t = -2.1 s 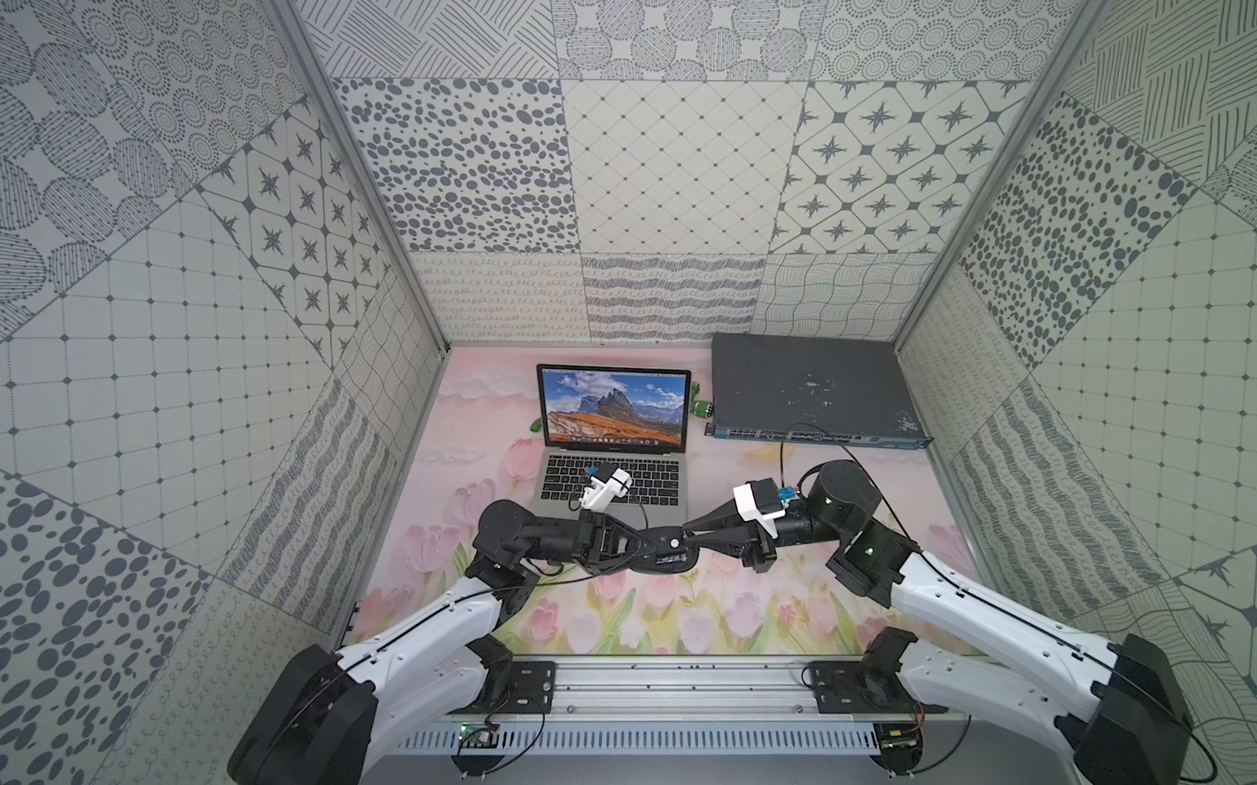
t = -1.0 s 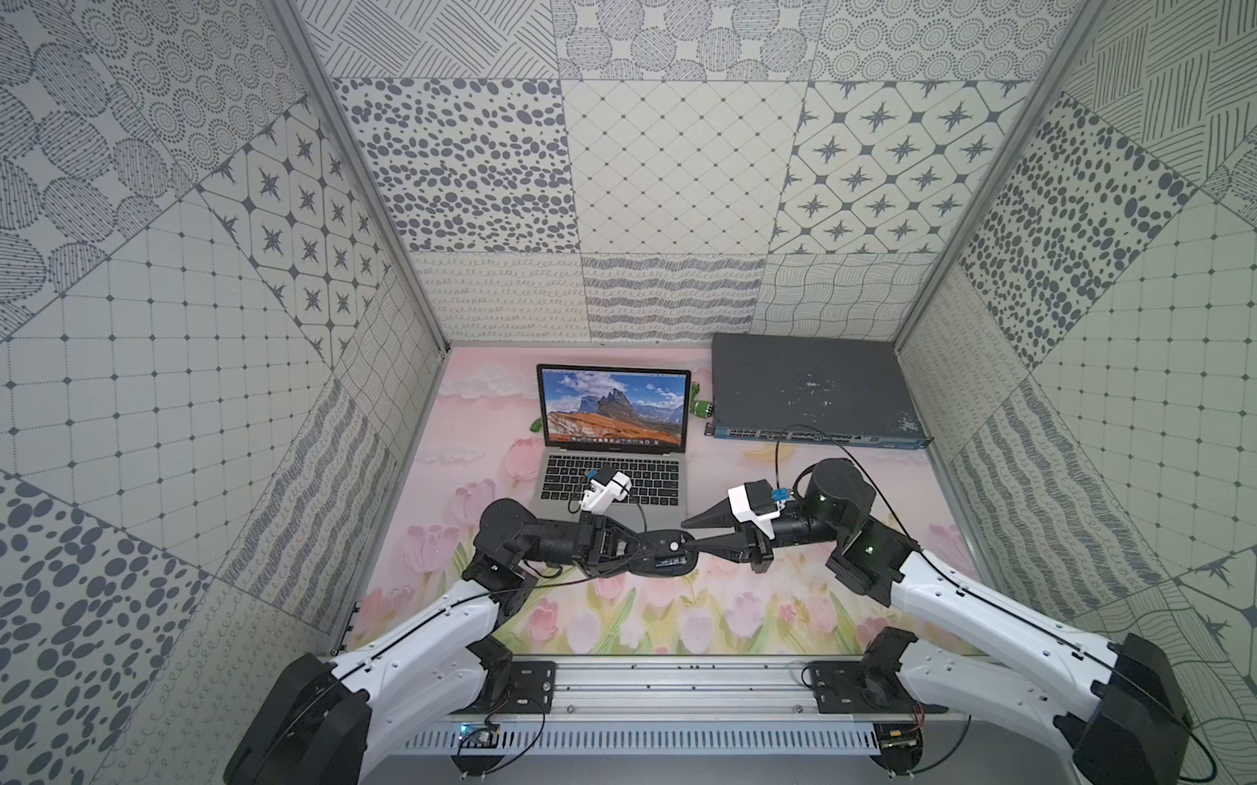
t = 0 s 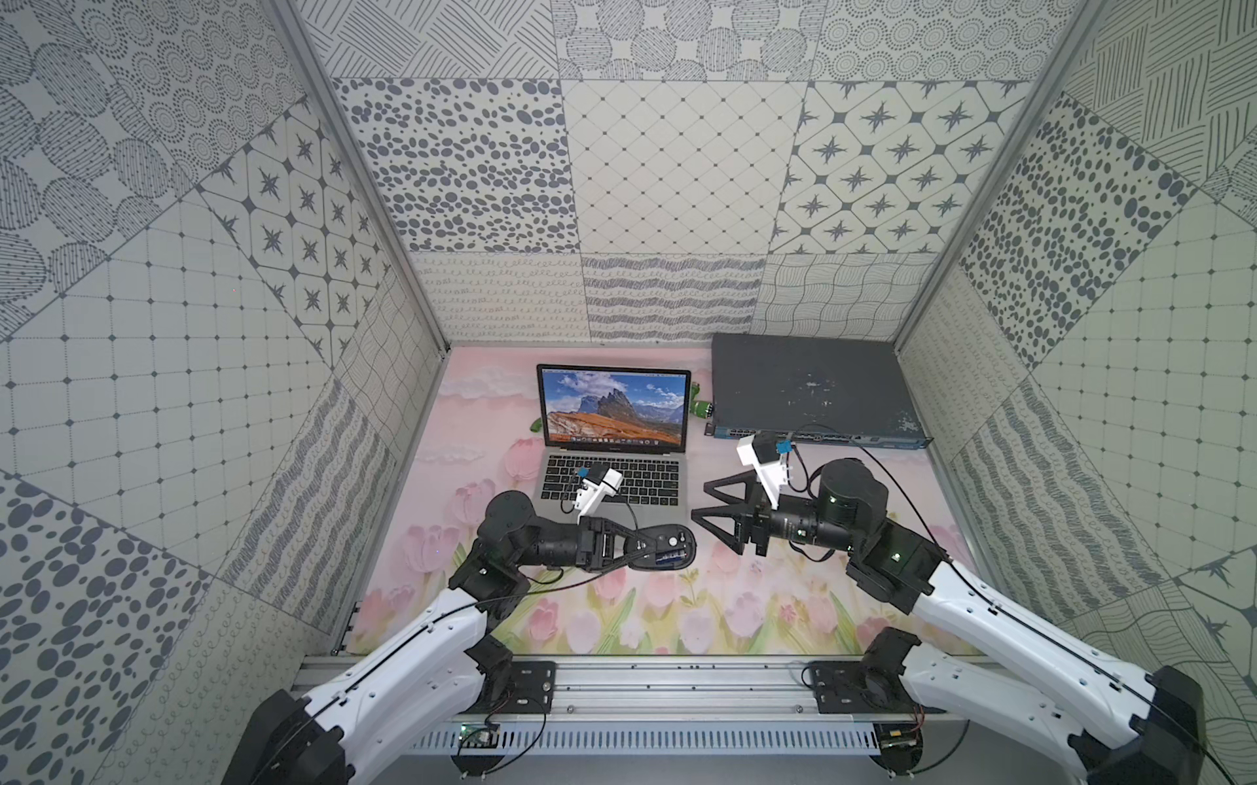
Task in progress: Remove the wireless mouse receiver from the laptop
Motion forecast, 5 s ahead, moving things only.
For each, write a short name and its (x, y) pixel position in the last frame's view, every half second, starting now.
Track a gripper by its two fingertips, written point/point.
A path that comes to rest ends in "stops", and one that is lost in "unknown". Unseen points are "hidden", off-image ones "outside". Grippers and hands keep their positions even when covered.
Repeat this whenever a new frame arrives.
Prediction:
left gripper: (654, 528)/(654, 563) (650, 538)/(650, 572) (646, 548)/(646, 580) (644, 553)/(644, 585) (644, 553)/(644, 585) (644, 553)/(644, 585) (644, 553)/(644, 585) (644, 553)/(644, 585) (644, 553)/(644, 585) (646, 544)/(648, 576) (650, 529)/(654, 562)
right gripper: (703, 485)/(691, 514) (709, 489)/(706, 516) (715, 492)/(720, 517) (717, 496)/(730, 520) (716, 497)/(733, 520) (719, 495)/(735, 516) (720, 496)/(735, 516) (724, 498)/(735, 515) (732, 495)/(740, 509) (720, 504)/(720, 512) (702, 510)/(702, 516)

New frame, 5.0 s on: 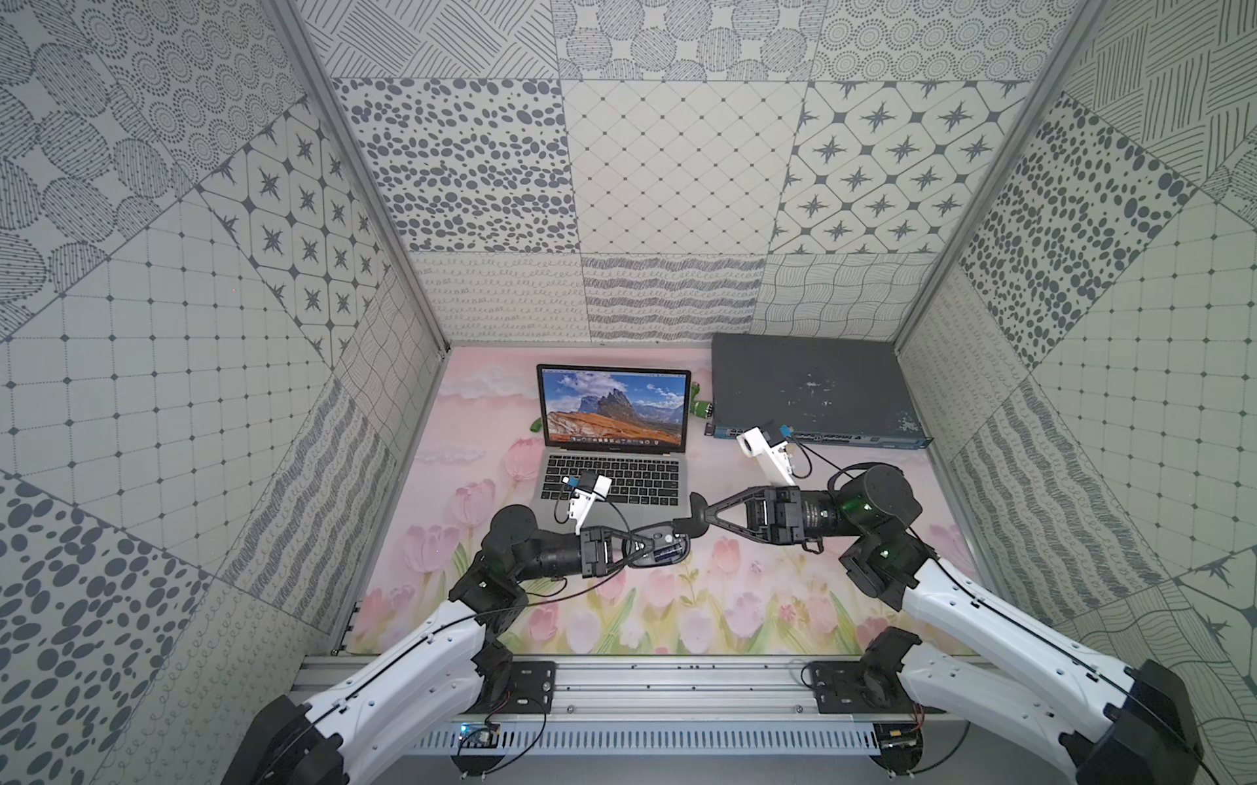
black mouse battery cover: (697, 514) (689, 536) stops
right gripper: (701, 510)/(701, 516) (696, 530)/(696, 538) (693, 532)/(693, 540) (689, 532)/(689, 540) (689, 532)/(689, 540) (688, 528)/(688, 536) stops

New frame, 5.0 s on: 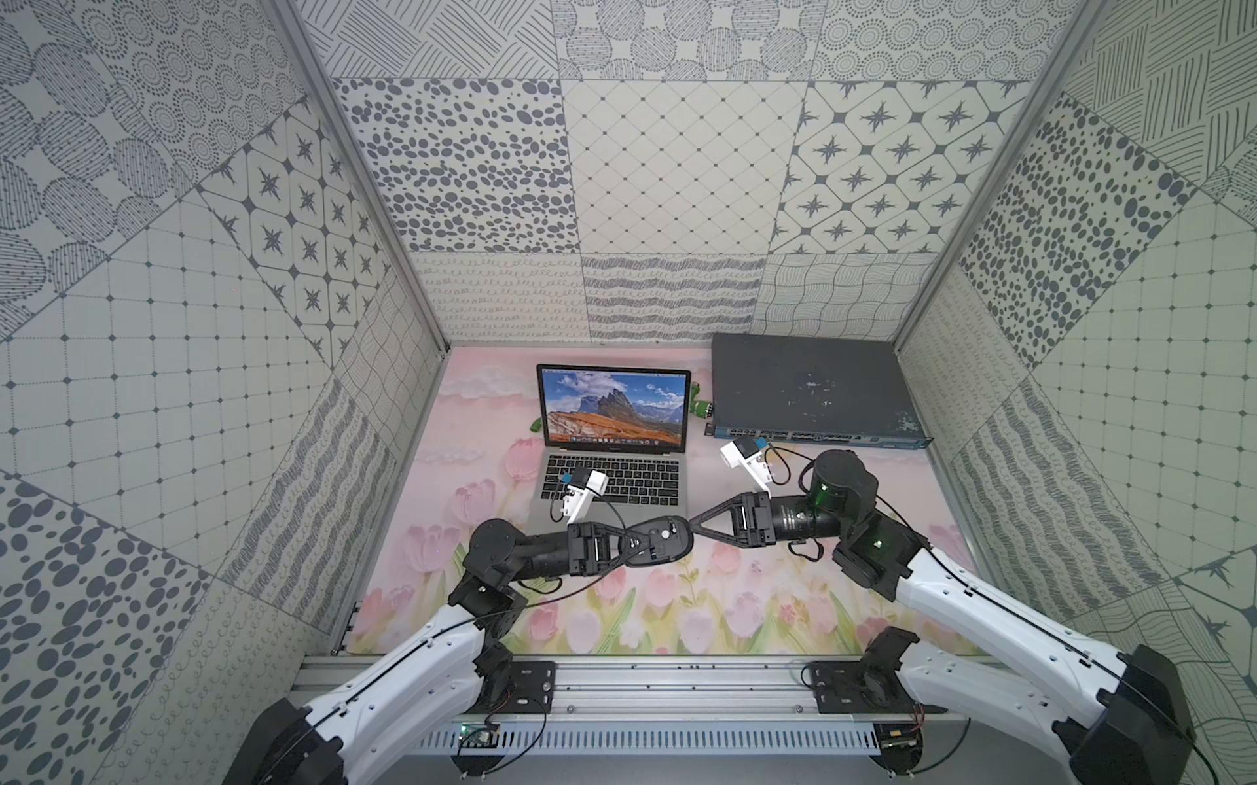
right gripper: (687, 522)/(687, 528) (695, 524)/(695, 530) (685, 538)/(685, 548) (680, 536)/(680, 546) (674, 538)/(674, 548) (670, 540)/(670, 549) (666, 544)/(666, 553) (662, 546)/(662, 555) (672, 543)/(672, 553) (689, 538)/(689, 546) (689, 538)/(689, 546)

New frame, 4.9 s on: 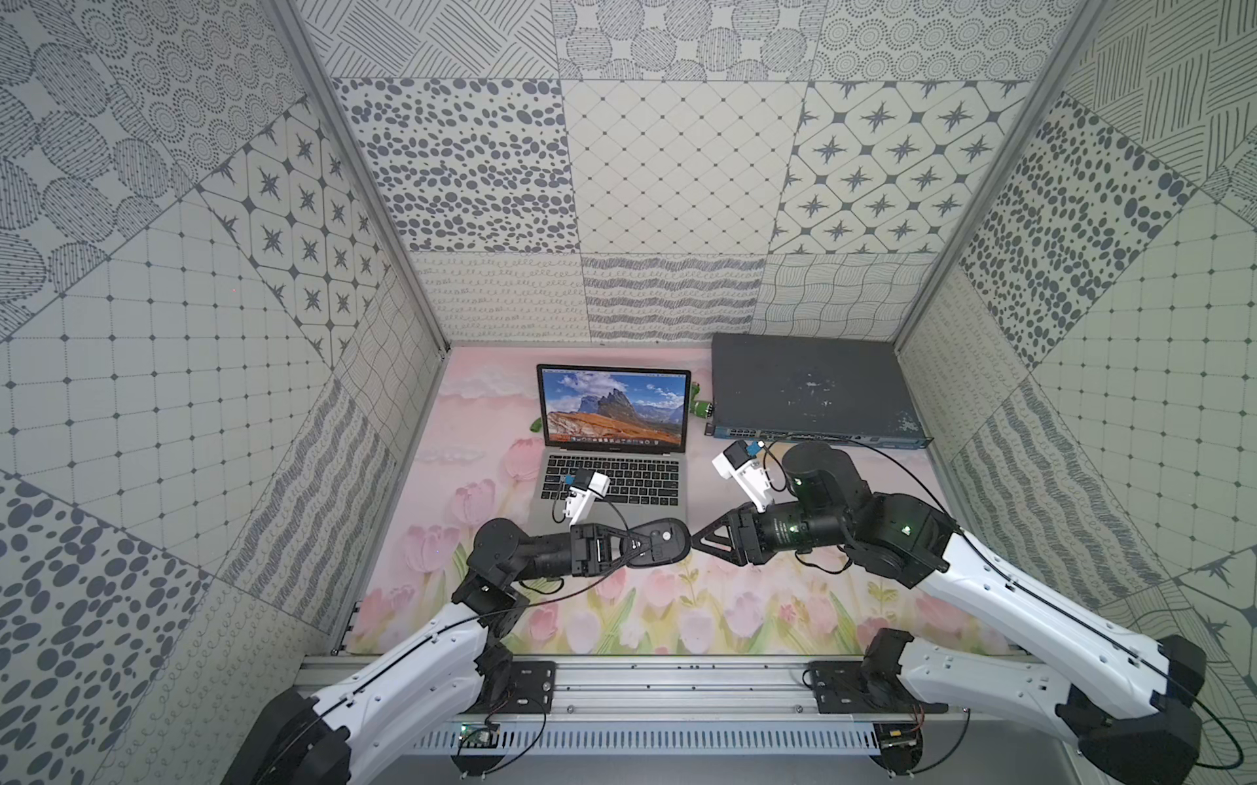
black wireless mouse: (658, 542) (656, 542) (656, 543) (656, 542) (673, 537) (696, 525) (706, 529) (709, 537) (709, 543) stops
left gripper: (650, 524)/(654, 561) (650, 524)/(654, 561) (649, 525)/(653, 563) (648, 525)/(652, 560) (667, 523)/(668, 549) (690, 517)/(688, 535) (702, 518)/(699, 539) (707, 524)/(701, 545) stops
right gripper: (689, 538)/(689, 546) (686, 538)/(686, 546) (681, 539)/(681, 547) (681, 538)/(681, 546) (718, 507)/(712, 523) (723, 502)/(719, 516) (714, 515)/(713, 525) (707, 520)/(709, 530) (702, 525)/(704, 533) stops

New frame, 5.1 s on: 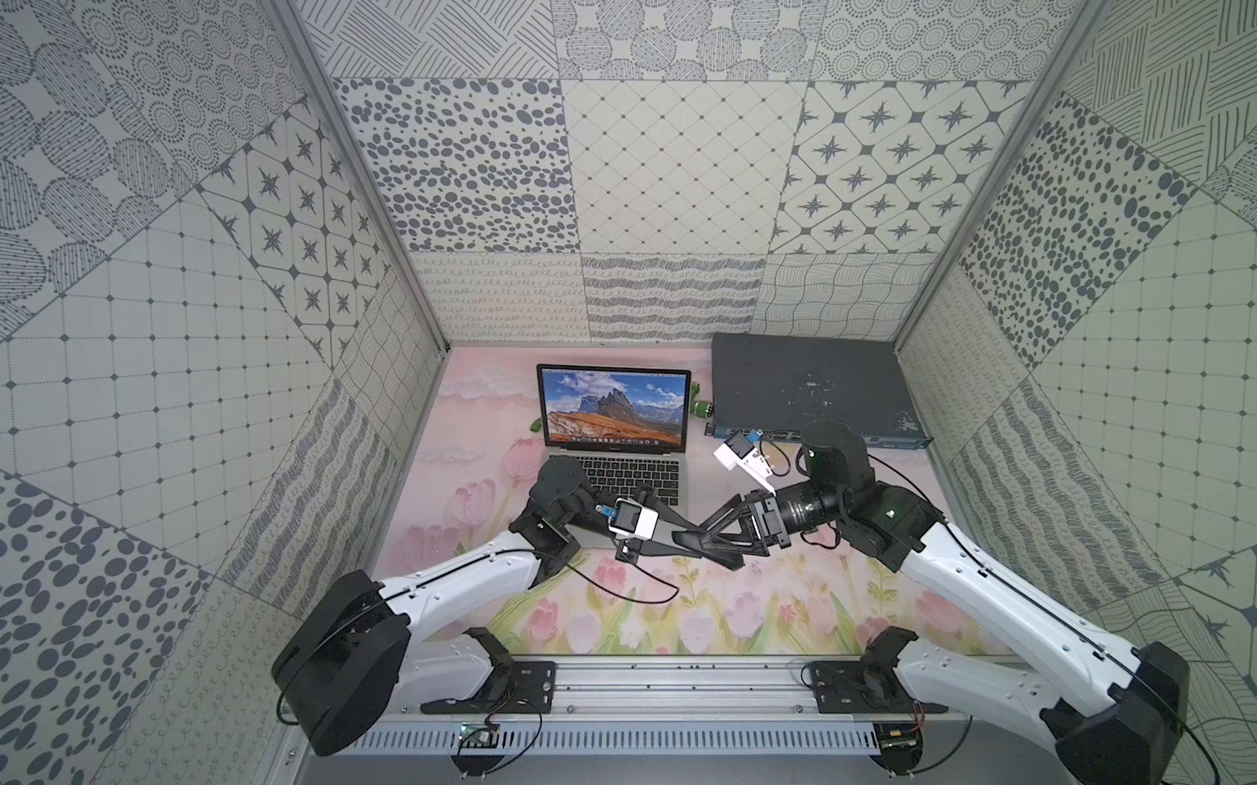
black wireless mouse: (709, 549) (706, 559) (704, 567) (702, 571) (699, 575) (699, 577) (699, 567) (701, 555) (703, 518) (714, 498) (728, 497)
left gripper: (705, 534)/(699, 555) (703, 545)/(696, 567) (702, 553)/(692, 573) (700, 557)/(691, 577) (697, 561)/(689, 581) (699, 561)/(689, 583) (699, 553)/(689, 573) (699, 542)/(691, 563) (701, 508)/(697, 530) (709, 488)/(708, 509) (725, 487)/(725, 508)
right gripper: (697, 528)/(699, 538) (694, 539)/(696, 549) (692, 546)/(695, 556) (690, 550)/(694, 559) (688, 555)/(692, 565) (685, 555)/(691, 565) (685, 548)/(689, 555) (687, 534)/(691, 544) (701, 495)/(705, 502) (753, 457)/(763, 469) (768, 460)/(778, 472)

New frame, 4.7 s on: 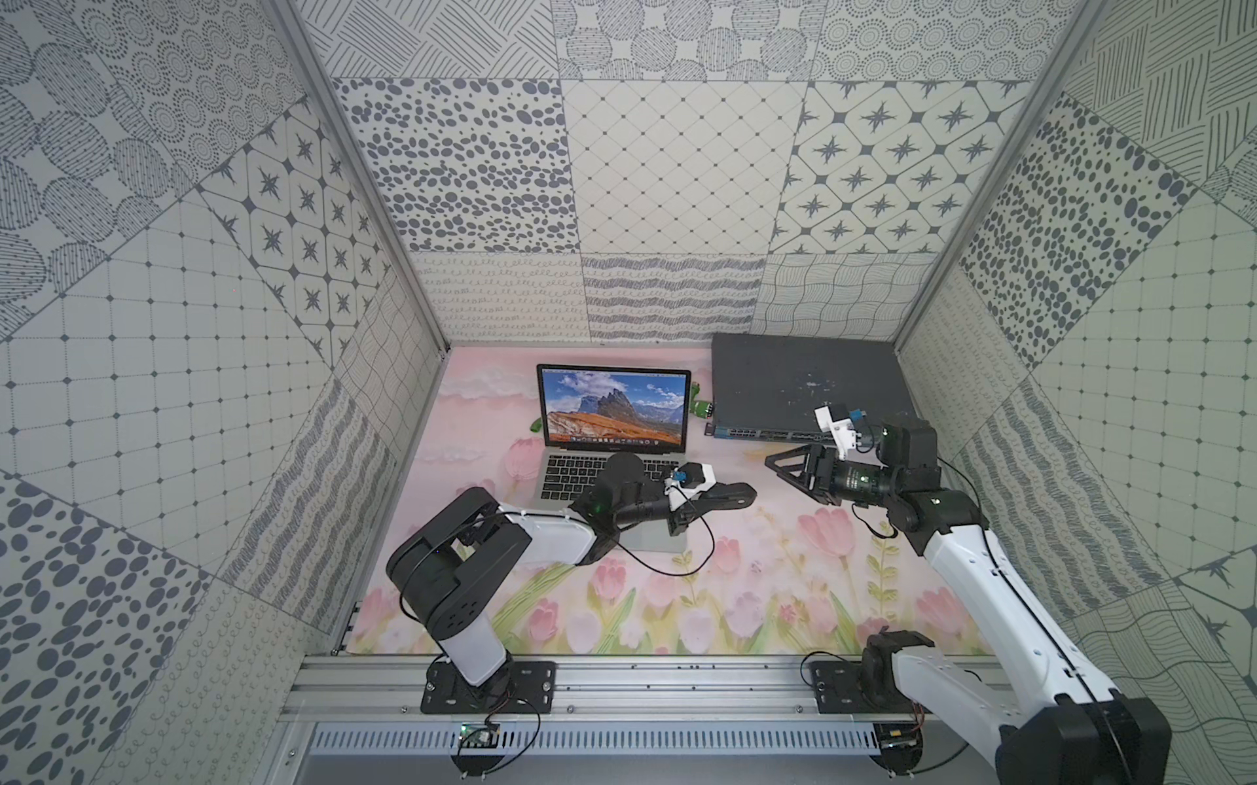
left gripper: (721, 487)/(721, 506) (728, 488)/(728, 509) (736, 491)/(736, 514) (738, 499)/(738, 527) (697, 518)/(681, 551) (654, 538)/(632, 572) (630, 549)/(616, 584) (628, 550)/(614, 586) (628, 551)/(613, 587) (608, 539)/(604, 567) (563, 512)/(585, 524)
right gripper: (764, 459)/(774, 471) (771, 460)/(781, 473) (776, 461)/(786, 475) (776, 461)/(786, 475) (744, 481)/(760, 500) (728, 497)/(739, 520) (737, 502)/(733, 528) (743, 505)/(727, 526) (748, 504)/(719, 514) (761, 496)/(742, 501) (789, 485)/(800, 490)

